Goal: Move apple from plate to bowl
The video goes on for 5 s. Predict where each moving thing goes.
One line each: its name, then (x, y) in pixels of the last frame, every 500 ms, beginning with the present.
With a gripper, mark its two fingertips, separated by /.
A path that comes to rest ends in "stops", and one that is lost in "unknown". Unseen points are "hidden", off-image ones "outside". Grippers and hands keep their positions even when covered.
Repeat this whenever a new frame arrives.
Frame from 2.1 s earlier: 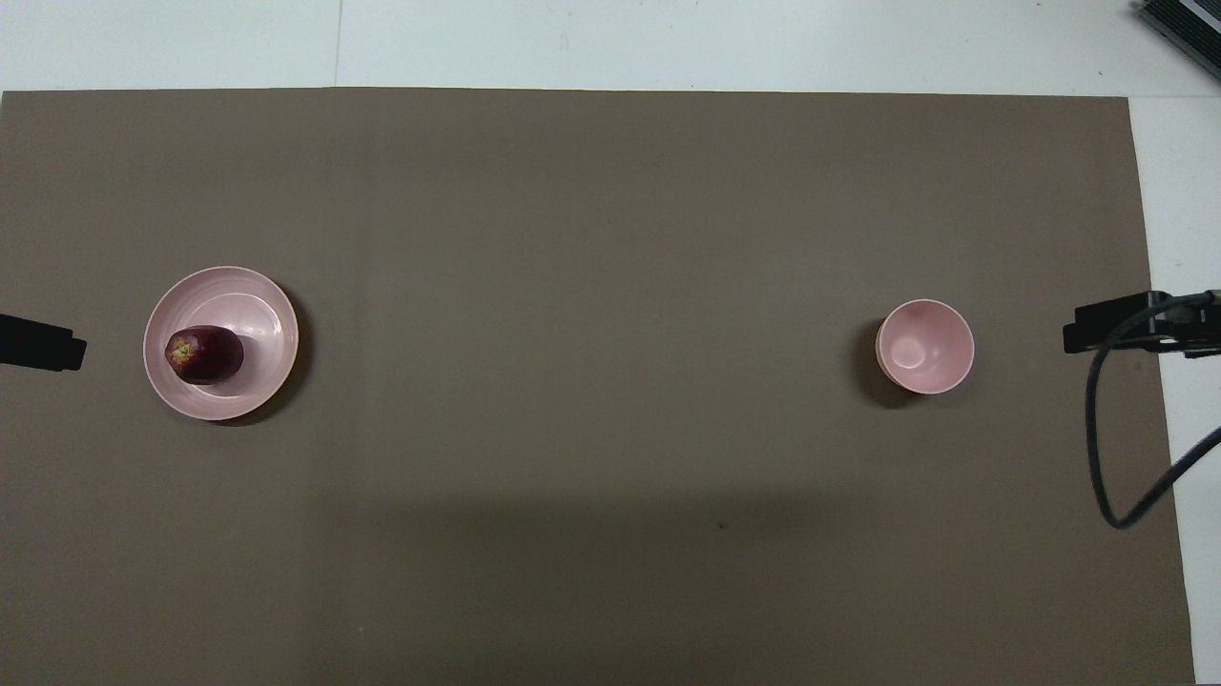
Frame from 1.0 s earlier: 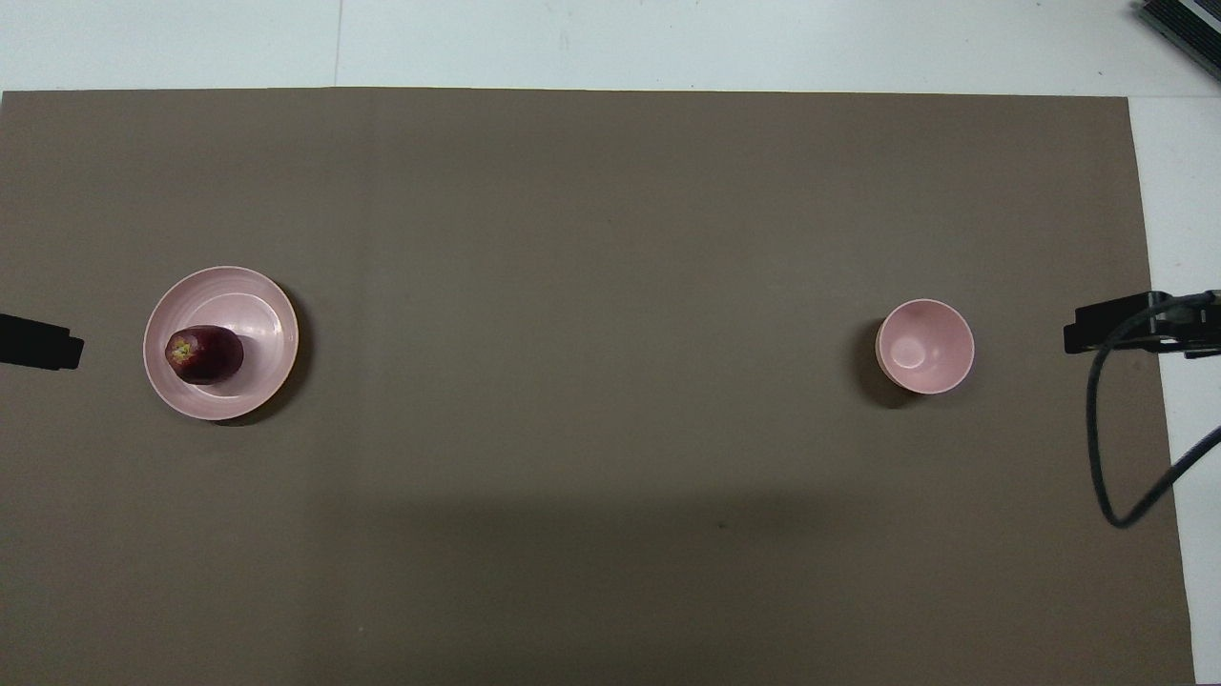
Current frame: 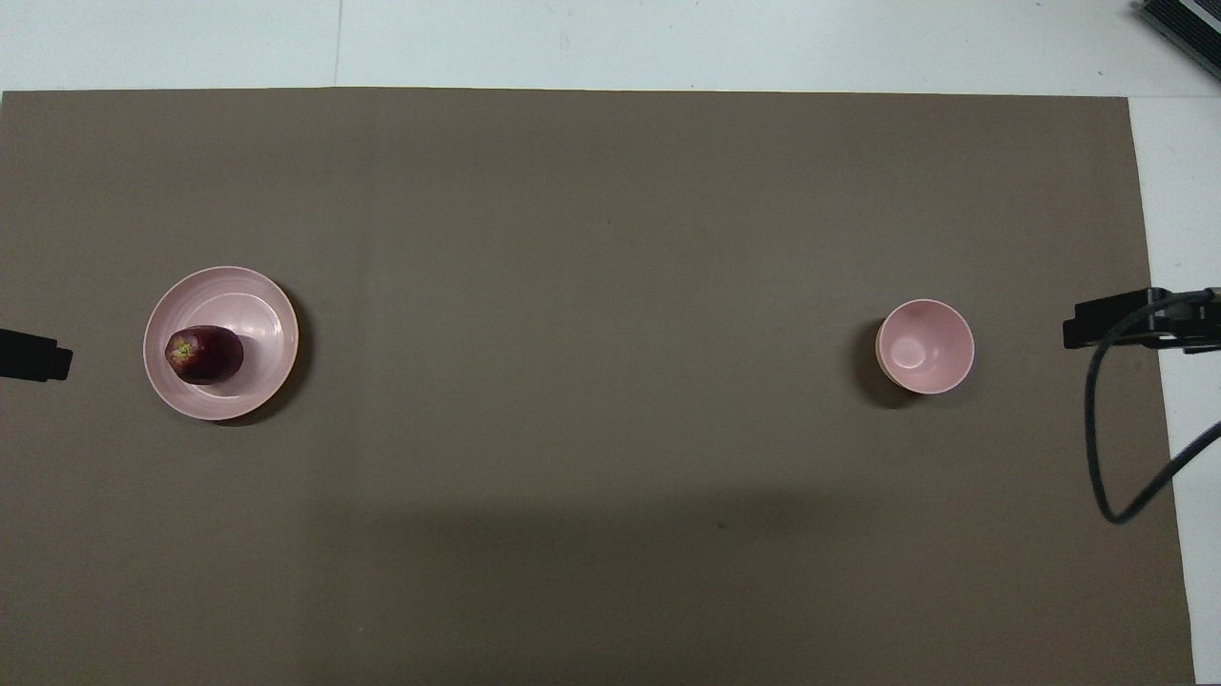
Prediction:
dark red apple: (204, 354) (204, 354) (204, 354) (204, 354) (204, 354) (204, 354) (204, 354) (204, 354) (282, 310) (326, 292) (535, 313)
robot's left gripper: (54, 362)/outside (127, 369)/(17, 354) (186, 358)/(103, 350) (217, 335)/(145, 331) (214, 336)/(147, 334) (225, 343)/(164, 344) (216, 350)/(167, 349) (194, 324)/(144, 322) (273, 294)/(225, 295) (429, 271)/(386, 279) (550, 311)/(505, 313)
robot's right gripper: (1184, 340)/(1072, 335) (1123, 346)/(1020, 341) (955, 351)/(869, 334) (824, 363)/(749, 332) (758, 381)/(692, 337) (749, 394)/(685, 349) (732, 402)/(674, 345) (717, 403)/(663, 339) (666, 367)/(638, 281) (611, 360)/(598, 269) (586, 348)/(578, 258)

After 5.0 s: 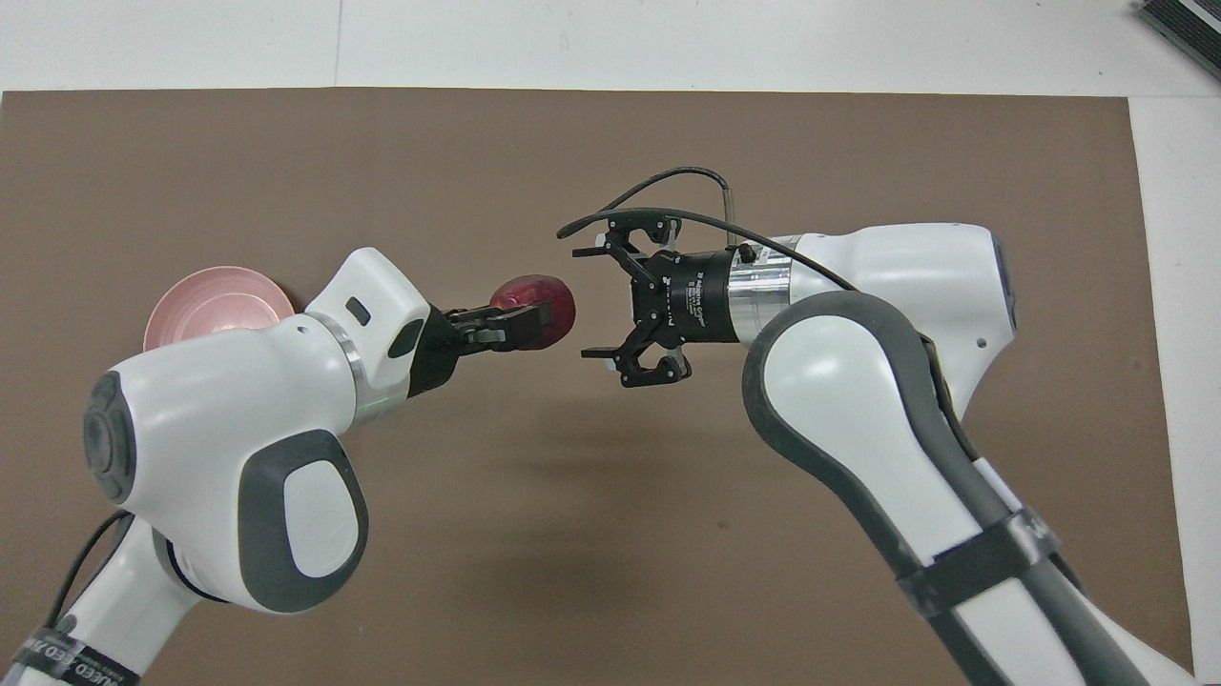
dark red apple: (532, 313) (575, 320) (590, 323) (606, 322) (623, 319) (802, 330) (910, 340) (927, 348) stops
robot's left gripper: (544, 308)/(499, 310) (590, 315)/(544, 318) (599, 314)/(553, 317) (608, 306)/(541, 316) (577, 326)/(506, 328) (486, 324)/(409, 317) (378, 322)/(291, 308) (216, 332)/(110, 313) (174, 333)/(64, 313) (165, 332)/(56, 313) (148, 330)/(37, 314)
robot's right gripper: (587, 347)/(579, 258) (578, 359)/(568, 271) (581, 355)/(571, 286) (619, 350)/(605, 283) (693, 349)/(665, 294) (839, 330)/(791, 306) (953, 329)/(899, 323) (947, 343)/(896, 339) (948, 342)/(897, 338) (959, 336)/(893, 330) (1034, 299)/(954, 295)

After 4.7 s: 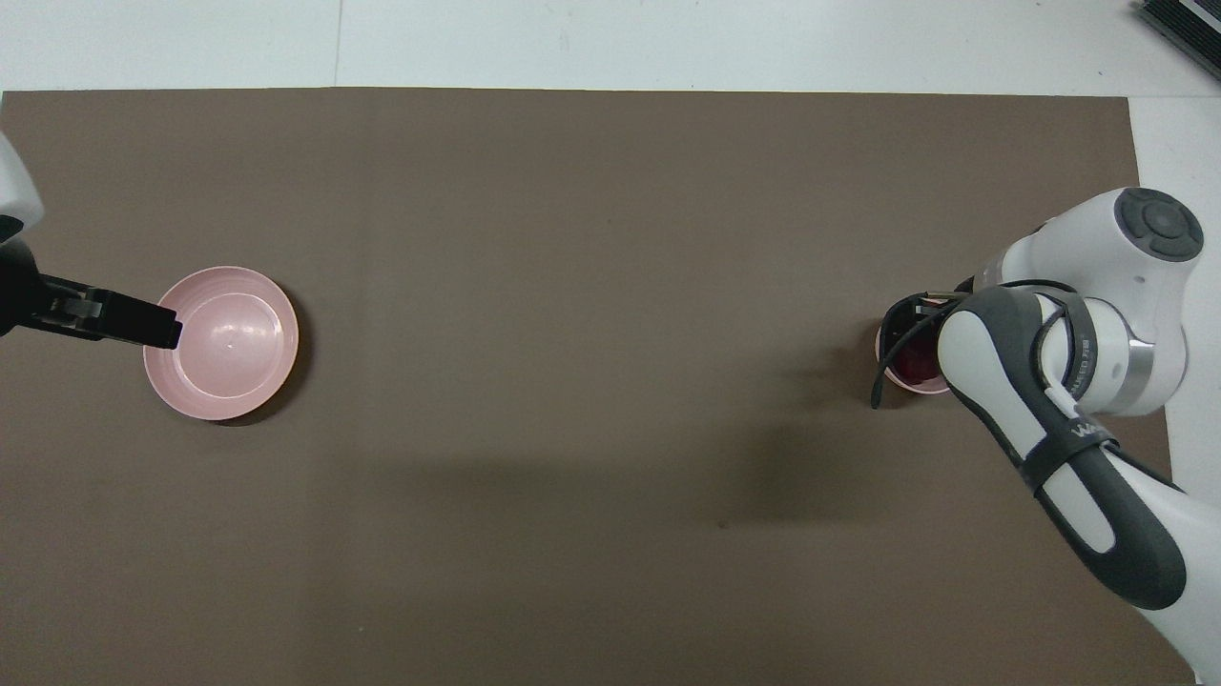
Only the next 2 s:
robot's right gripper: (974, 314)/(905, 309) (1108, 309)/(1015, 306) outside/(1118, 354) outside/(1120, 356) outside/(1129, 355)

